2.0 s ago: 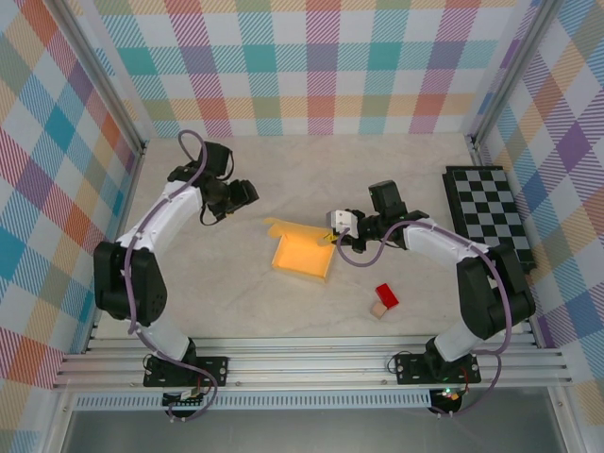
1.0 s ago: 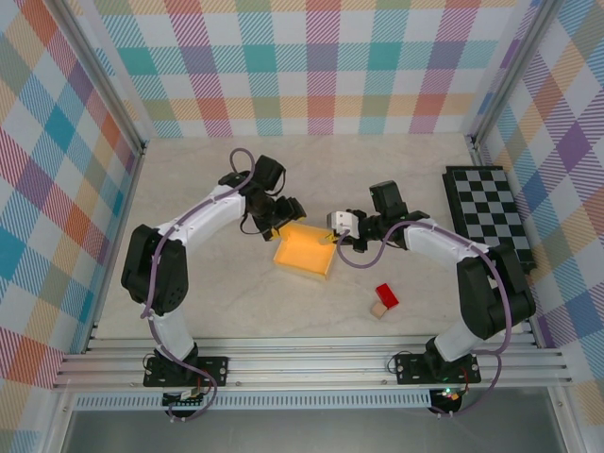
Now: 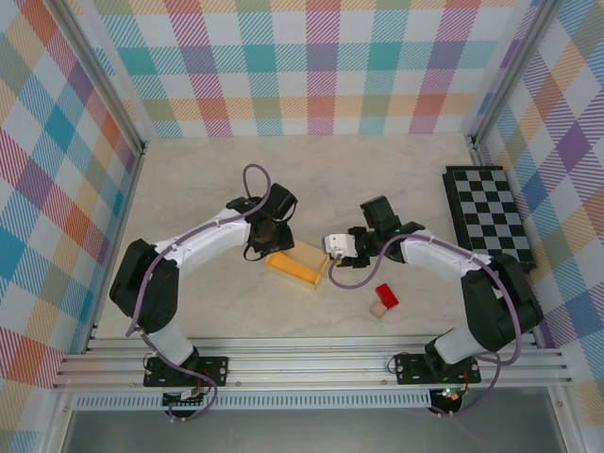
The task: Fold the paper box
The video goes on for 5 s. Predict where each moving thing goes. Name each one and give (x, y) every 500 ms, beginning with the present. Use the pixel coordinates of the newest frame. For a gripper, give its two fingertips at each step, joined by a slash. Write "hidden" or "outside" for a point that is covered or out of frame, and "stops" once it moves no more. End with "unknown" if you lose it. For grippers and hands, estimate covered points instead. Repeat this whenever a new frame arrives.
yellow paper box: (297, 263) (294, 265) (286, 268) (279, 274) (277, 277) (278, 273) (278, 271) (279, 269) (284, 258) (288, 246) (291, 240)
robot's left gripper: (274, 249)/(286, 246) (263, 259)/(279, 256) (251, 262)/(273, 259) (243, 270)/(267, 267) (240, 276)/(264, 273) (241, 272)/(264, 265) (234, 267)/(257, 261) (233, 280)/(253, 275) (247, 263)/(266, 257) (252, 259)/(269, 253) (257, 258)/(274, 252)
robot's right gripper: (334, 259)/(332, 249) (333, 250)/(335, 236) (324, 254)/(334, 245) (305, 267)/(317, 260) (308, 271)/(321, 264) (296, 260)/(310, 253) (295, 271)/(309, 264) (294, 267)/(308, 260) (302, 232)/(315, 226) (323, 196)/(356, 188) (331, 234)/(349, 235)

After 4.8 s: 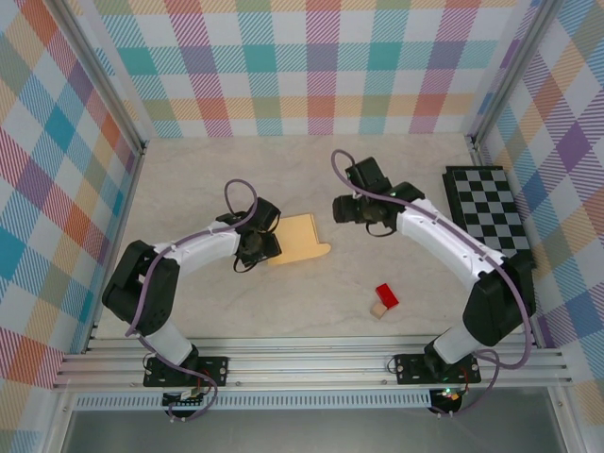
robot's right gripper: (340, 210)/(362, 208) (313, 242)/(331, 243) (306, 249)/(324, 250) (310, 251)/(320, 252) (316, 251)/(324, 252) (321, 253)/(322, 253) (314, 252)/(325, 254) (311, 256)/(323, 259) (314, 257)/(317, 258) (316, 257)/(316, 257) (318, 248)/(332, 250)

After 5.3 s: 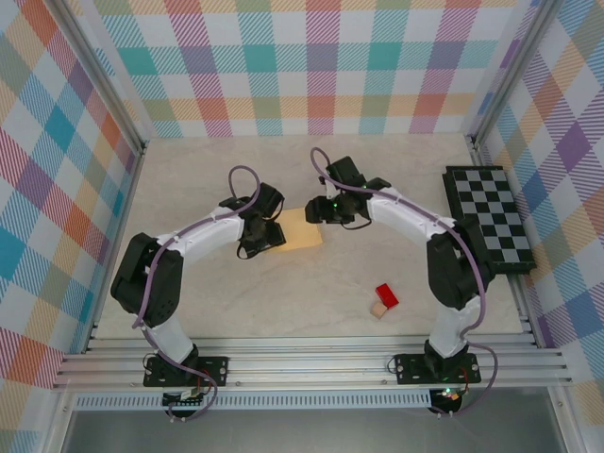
robot's left gripper: (259, 249)/(277, 242) (259, 259)/(276, 252) (265, 257)/(279, 249) (260, 251)/(279, 241) (263, 245)/(274, 234) (266, 255)/(276, 245) (272, 256)/(277, 249) (276, 259)/(283, 250) (278, 256)/(281, 252) (277, 253)/(278, 252) (263, 260)/(274, 252)
robot's right gripper: (310, 217)/(326, 217) (311, 229)/(325, 229) stops

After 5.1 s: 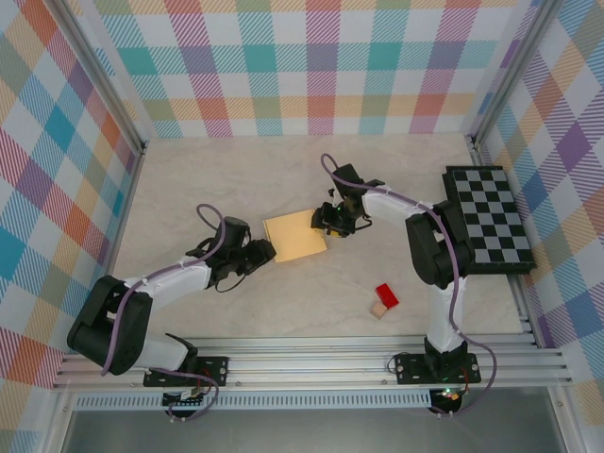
robot's left gripper: (263, 260)/(273, 253) (271, 260)/(277, 256) (272, 264)/(276, 262) (268, 265)/(274, 262) (264, 259)/(274, 255) (267, 245)/(280, 238) stops
robot's right gripper: (316, 228)/(328, 233) (316, 228)/(329, 233) (316, 228)/(329, 233) (318, 228)/(331, 232) (319, 227)/(332, 231) (319, 227)/(332, 231) (320, 229)/(335, 234) (323, 242)/(338, 247) (324, 239)/(340, 245) (308, 251)/(322, 257) (312, 254)/(325, 259)

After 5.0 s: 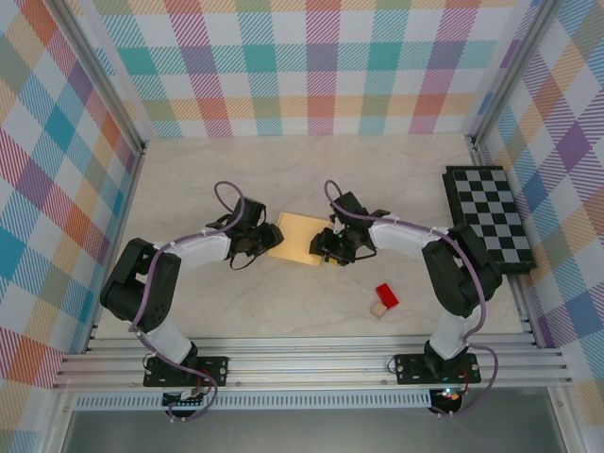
yellow paper box: (300, 239) (299, 237) (298, 234) (299, 230) (300, 229) (300, 228) (300, 226) (299, 224) (298, 223) stops
robot's right gripper: (312, 254)/(325, 259) (315, 255)/(324, 258) (319, 251)/(325, 252) (323, 247)/(328, 248) (332, 247)/(337, 248) (333, 248)/(339, 250) (323, 245)/(327, 246) (322, 231)/(325, 232) (307, 241)/(310, 242) (286, 251)/(288, 252) (283, 247)/(285, 249)

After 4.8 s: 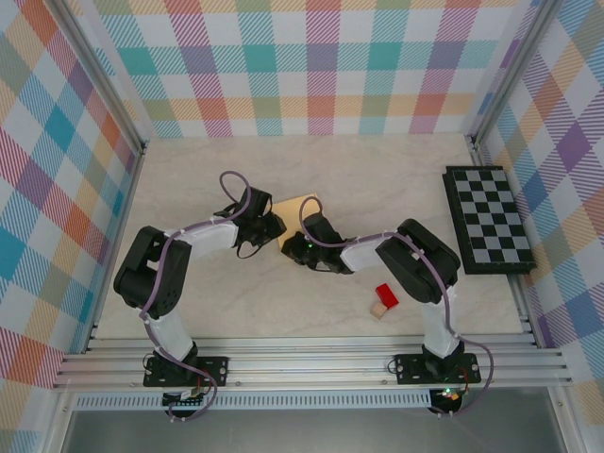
yellow paper box: (297, 222) (294, 217) (295, 216) (295, 215) (293, 213) (293, 214) (293, 214) (293, 214) (288, 207) stops
robot's left gripper: (274, 235)/(281, 231) (273, 232)/(279, 228) (273, 231)/(279, 227) (273, 231)/(279, 227) (273, 232)/(279, 228) (273, 232)/(279, 228) (273, 232)/(280, 228) (273, 232)/(280, 228) (272, 230)/(279, 226) (266, 234)/(274, 229) (262, 221)/(273, 215)
robot's right gripper: (284, 249)/(285, 250) (281, 243)/(283, 245) (296, 240)/(299, 243) (334, 224)/(337, 227) (318, 214)/(320, 216) (313, 227)/(316, 229) (282, 245)/(284, 247) (280, 240)/(282, 242) (278, 233)/(280, 236) (301, 227)/(304, 230) (309, 230)/(313, 232)

